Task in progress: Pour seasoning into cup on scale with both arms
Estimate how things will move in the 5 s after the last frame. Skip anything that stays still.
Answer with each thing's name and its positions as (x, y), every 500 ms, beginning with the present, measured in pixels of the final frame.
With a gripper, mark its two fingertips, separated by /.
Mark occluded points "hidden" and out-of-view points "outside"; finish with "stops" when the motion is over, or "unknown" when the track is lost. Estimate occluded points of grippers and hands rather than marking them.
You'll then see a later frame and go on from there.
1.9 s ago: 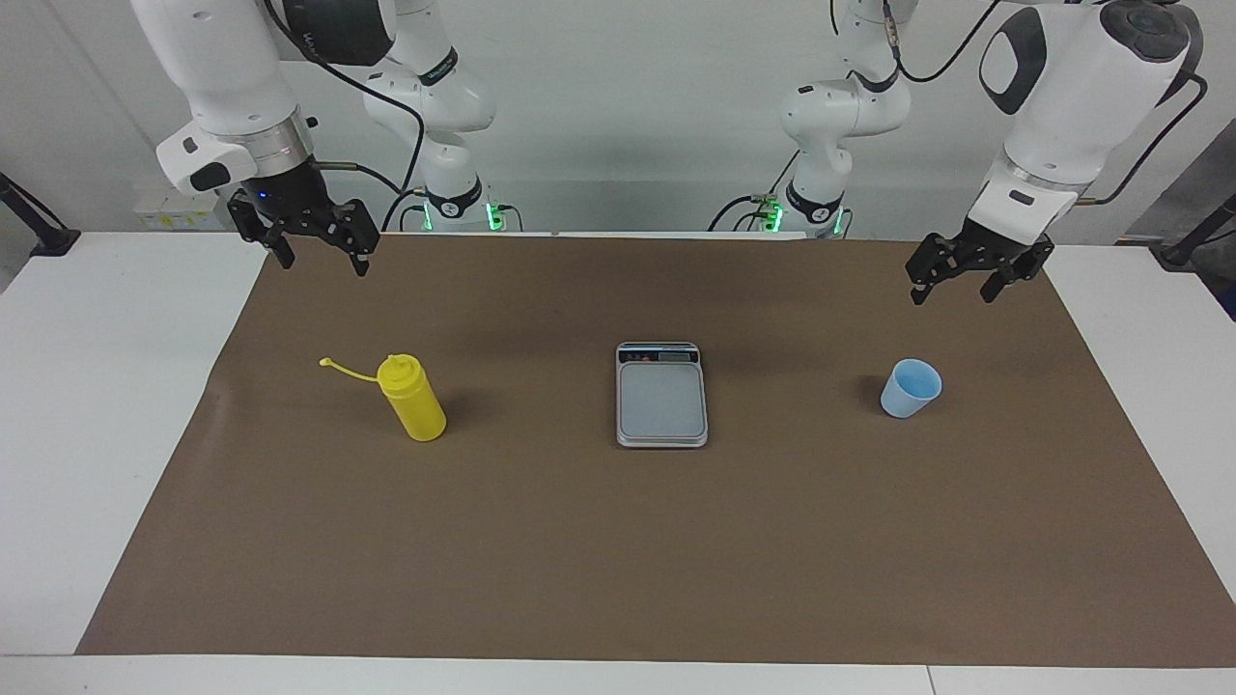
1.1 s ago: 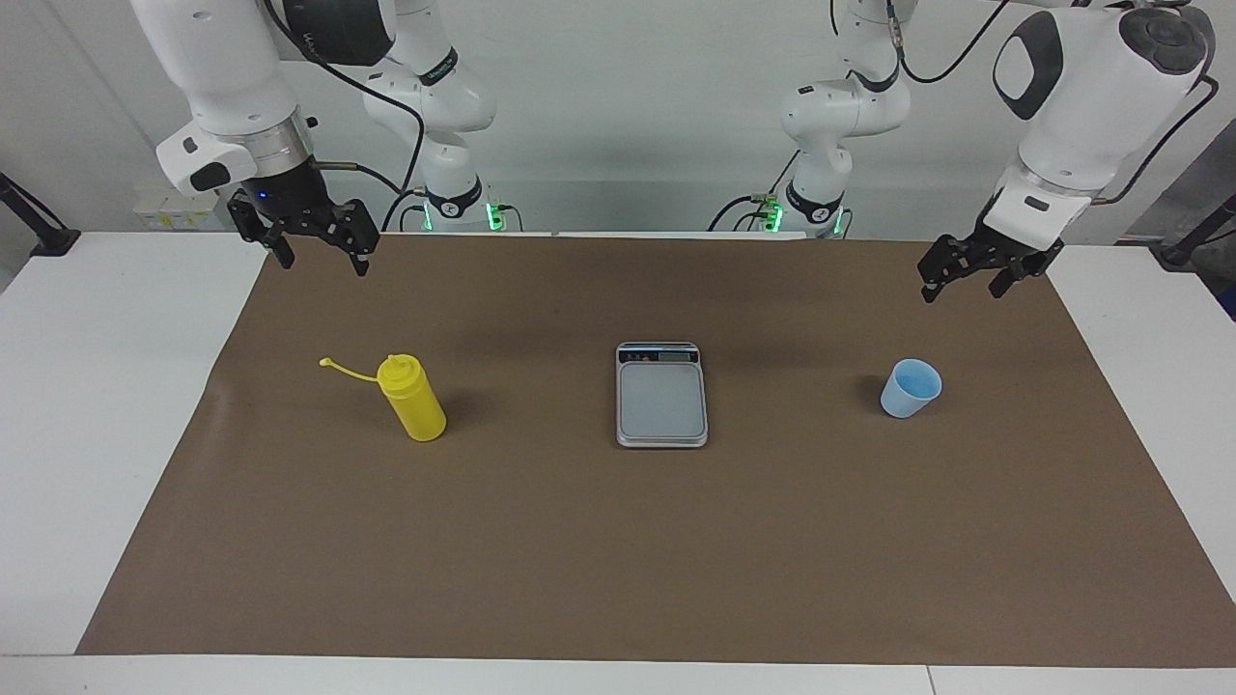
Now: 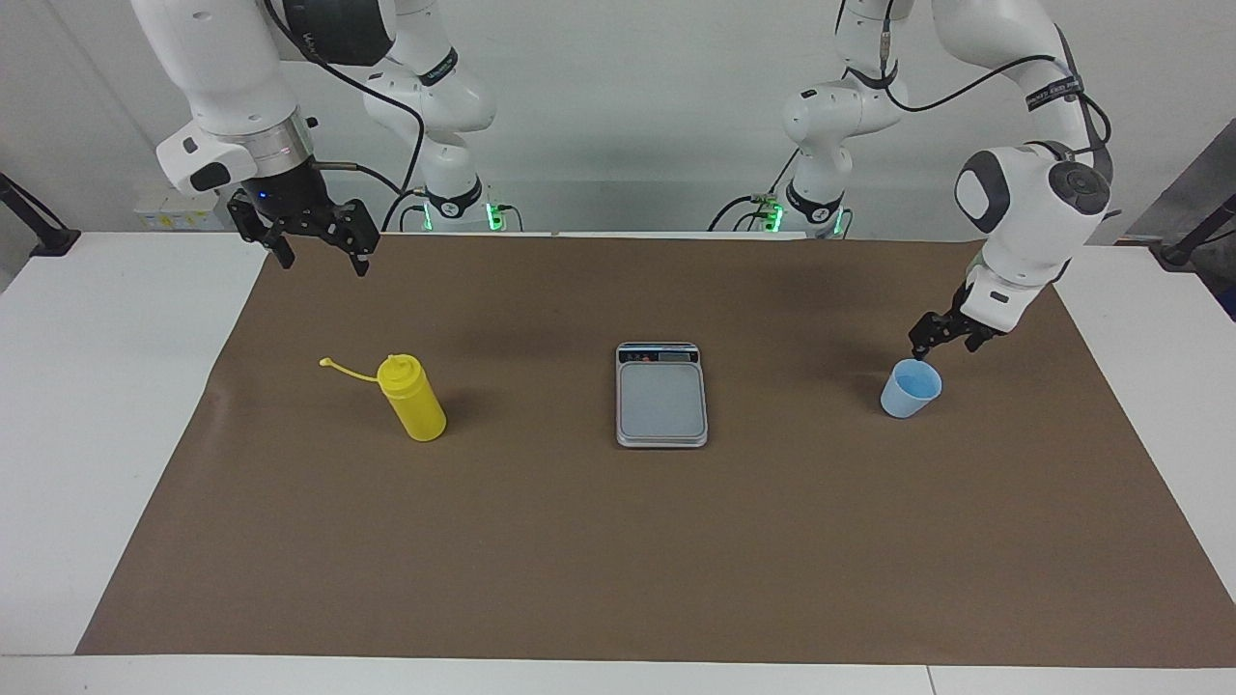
light blue cup: (910, 388) (910, 388) (908, 385) (908, 383) (881, 388) (806, 388) (756, 377) (714, 378) (681, 381) (672, 389) (672, 392)
robot's left gripper: (922, 354)/(971, 345) (916, 374)/(962, 365) (914, 383)/(951, 376) (927, 383)/(929, 383) (905, 388)/(907, 387) (820, 389)/(822, 388) (769, 376)/(771, 375) (724, 375)/(725, 374) (688, 381)/(690, 379) (685, 387)/(687, 385) (685, 392)/(686, 390)

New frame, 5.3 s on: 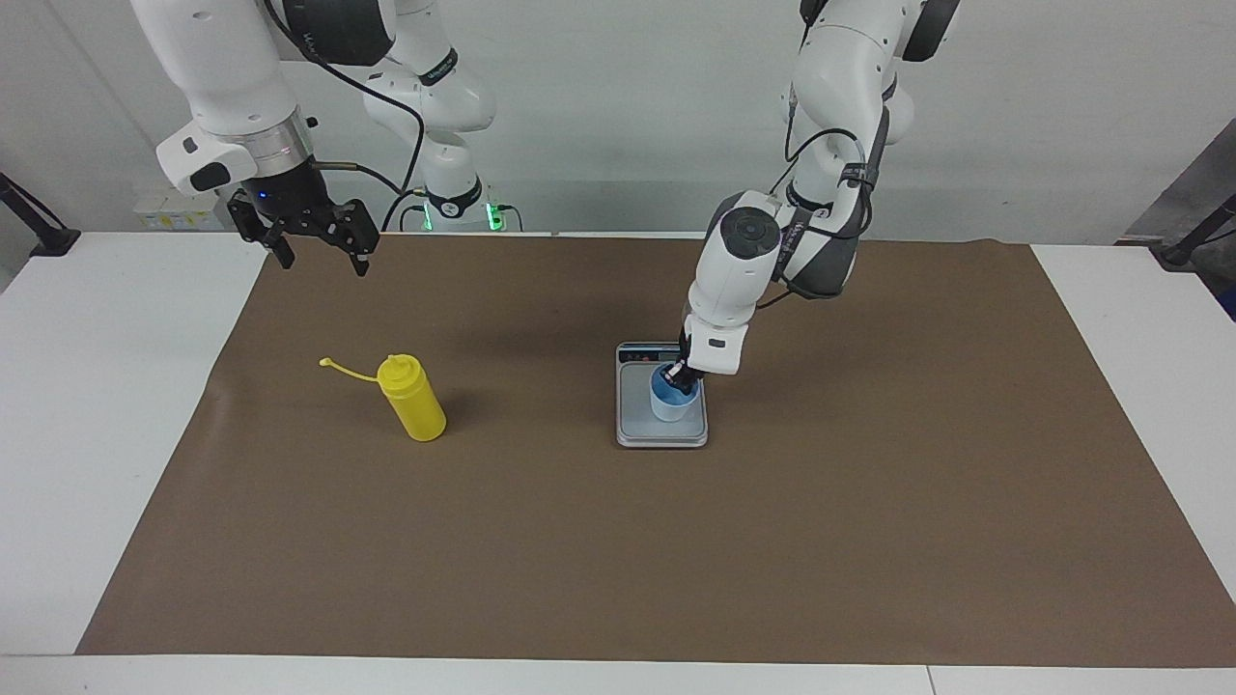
robot's left gripper: (685, 392)/(687, 391) (685, 393)/(688, 391) (679, 397)/(699, 384) (683, 390)/(706, 375) (741, 393)/(762, 374) (836, 368)/(862, 351) (908, 331)/(941, 324) (962, 280)/(1003, 278) (969, 302)/(1013, 299) (949, 311)/(998, 309) (927, 311)/(974, 308)
robot's right gripper: (290, 262)/(360, 270) (290, 262)/(360, 270) (290, 262)/(359, 270) (290, 262)/(359, 270) (288, 262)/(358, 270) (269, 264)/(338, 272) (276, 294)/(342, 288) (283, 324)/(343, 300) (303, 353)/(353, 317) (329, 385)/(373, 344) (353, 399)/(394, 357)

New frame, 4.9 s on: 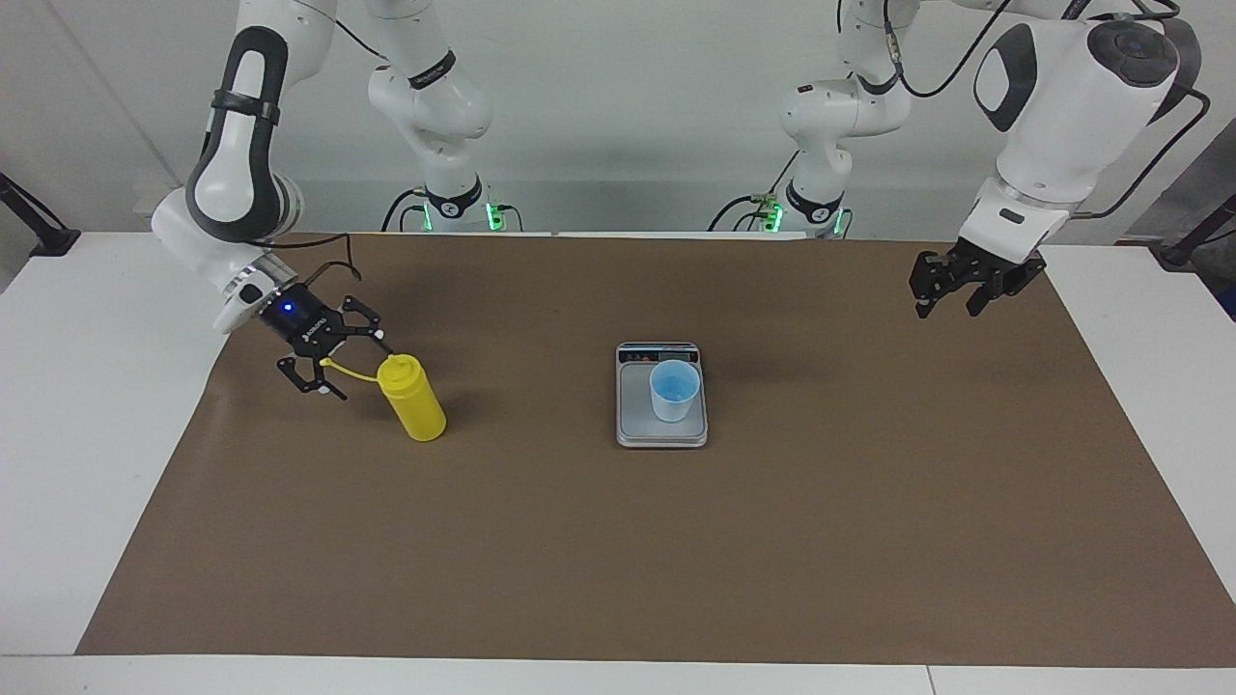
yellow squeeze bottle: (409, 396) (409, 396) (409, 396) (412, 397) (414, 398) (414, 397) (412, 392) (427, 380) (450, 375) (489, 369) (526, 372)
robot's left gripper: (927, 311)/(974, 308) (933, 311)/(983, 308) (933, 311)/(982, 306) (934, 312)/(983, 305) (945, 310)/(995, 306) stops
robot's right gripper: (349, 398)/(391, 356) (368, 413)/(407, 370) (396, 423)/(431, 379) (414, 429)/(449, 385) (423, 426)/(446, 397) (422, 427)/(440, 405) (421, 421)/(441, 398) (433, 409)/(453, 386) (452, 404)/(473, 382) (478, 399)/(499, 378) (520, 395)/(538, 376)

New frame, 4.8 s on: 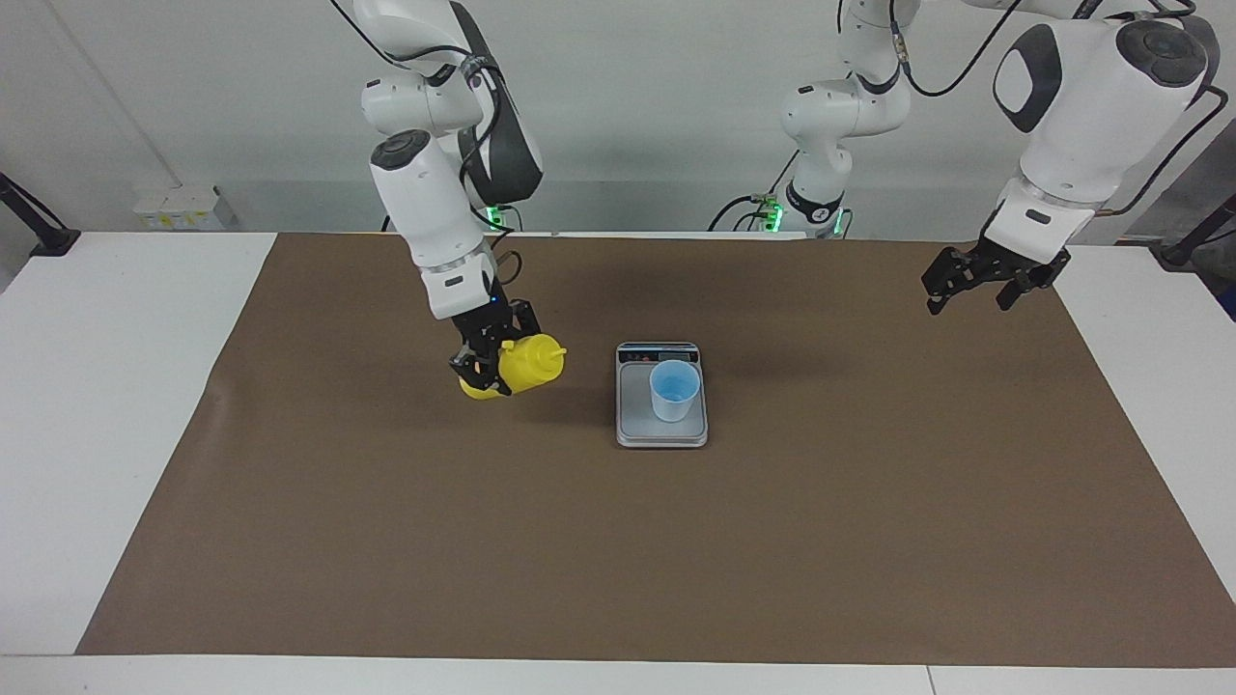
yellow squeeze bottle: (516, 367) (539, 378) (560, 386) (575, 391) (587, 390) (589, 388) (591, 384) (591, 378) (593, 373) (589, 371) (583, 371)
robot's right gripper: (505, 395)/(524, 375) (535, 401)/(552, 382) (556, 415)/(571, 396) (560, 420)/(572, 401) (573, 418)/(580, 400) (576, 415)/(579, 399) (577, 409)/(579, 396) (579, 401)/(579, 391) stops

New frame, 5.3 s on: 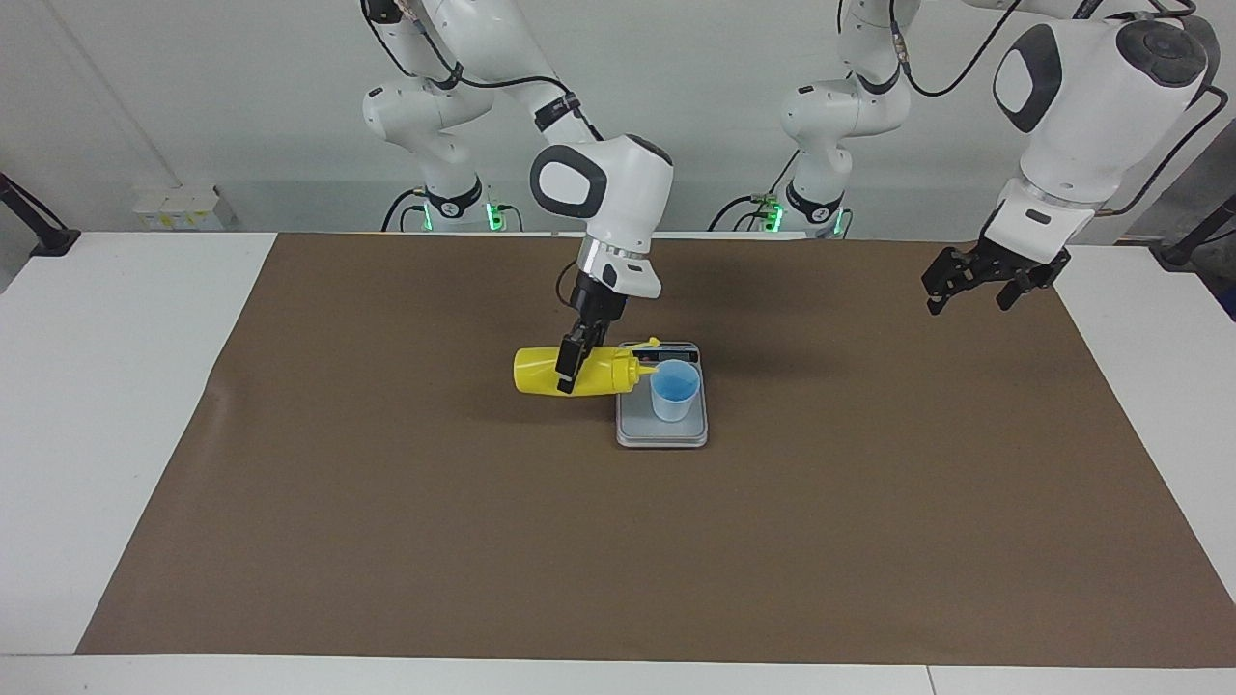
yellow squeeze bottle: (577, 371) (560, 383) (530, 393) (494, 403) (444, 402) (419, 403) (409, 407) (399, 407) stops
robot's right gripper: (563, 393)/(573, 385) (546, 407)/(561, 393) (540, 419)/(557, 401) (489, 435)/(504, 414) (443, 433)/(459, 412) (430, 431)/(446, 409) (417, 434)/(432, 413) (407, 438)/(428, 409) (390, 443)/(424, 398) (377, 440)/(412, 396) (349, 434)/(385, 391)

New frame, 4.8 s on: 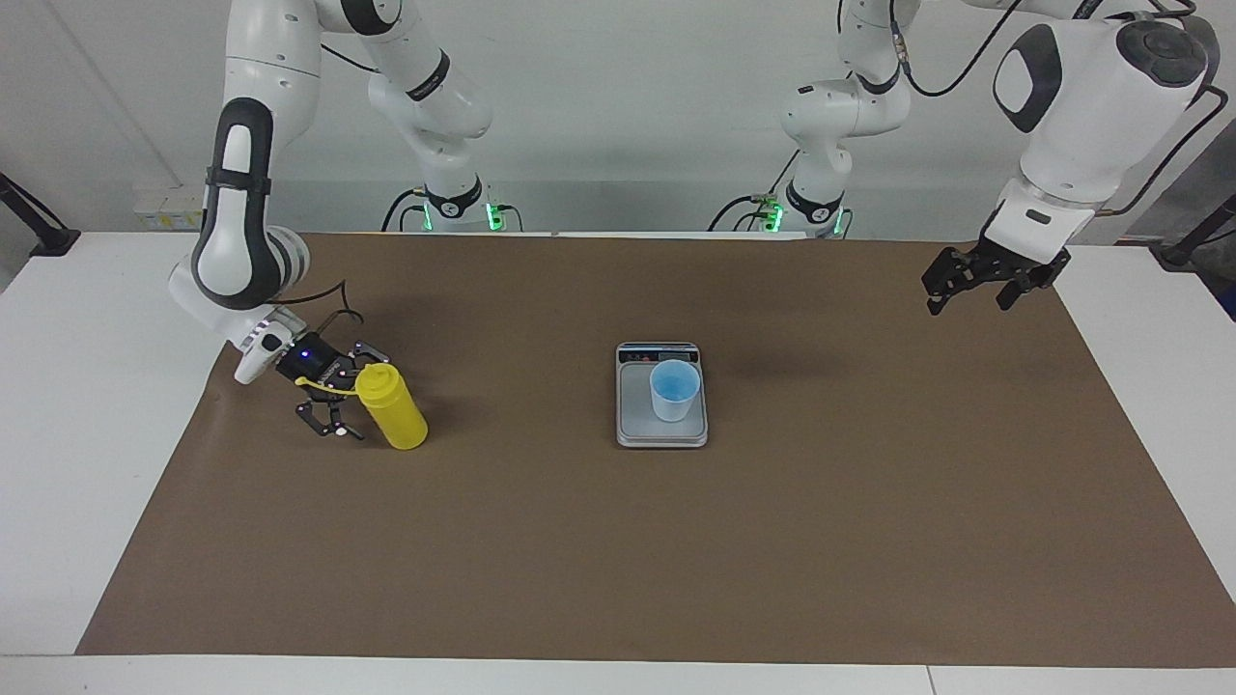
robot's right gripper: (364, 438)/(400, 394) (325, 426)/(362, 385) (300, 408)/(338, 367) (290, 382)/(332, 342) (295, 354)/(341, 319) (316, 325)/(368, 299) (325, 309)/(383, 298) (316, 303)/(378, 306) (293, 309)/(360, 313) (281, 283)/(350, 290) (288, 267)/(356, 274)

